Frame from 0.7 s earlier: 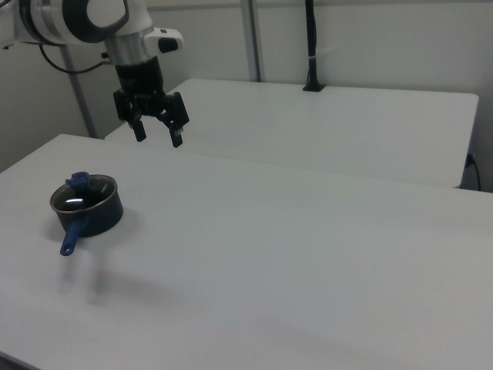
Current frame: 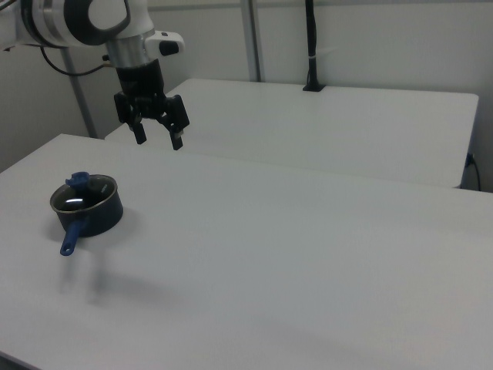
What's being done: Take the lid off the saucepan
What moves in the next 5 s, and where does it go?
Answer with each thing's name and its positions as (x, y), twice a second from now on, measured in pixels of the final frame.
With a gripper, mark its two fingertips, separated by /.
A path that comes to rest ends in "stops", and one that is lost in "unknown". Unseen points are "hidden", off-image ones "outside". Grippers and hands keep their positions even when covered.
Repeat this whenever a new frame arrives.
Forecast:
glass lid with blue knob: (83, 192) (83, 192) (83, 192) (83, 192) (83, 192) (83, 192) (83, 191) (83, 186) (99, 195) (131, 219) (163, 242)
gripper: (178, 148)/(145, 143) (158, 152)/(125, 148) (101, 156)/(68, 154) (81, 166)/(54, 161) (92, 177)/(66, 173) (91, 179)/(68, 175) (89, 182)/(68, 179) (88, 183)/(71, 180) (102, 170)/(85, 167) (156, 195)/(139, 191) (181, 234)/(163, 229)

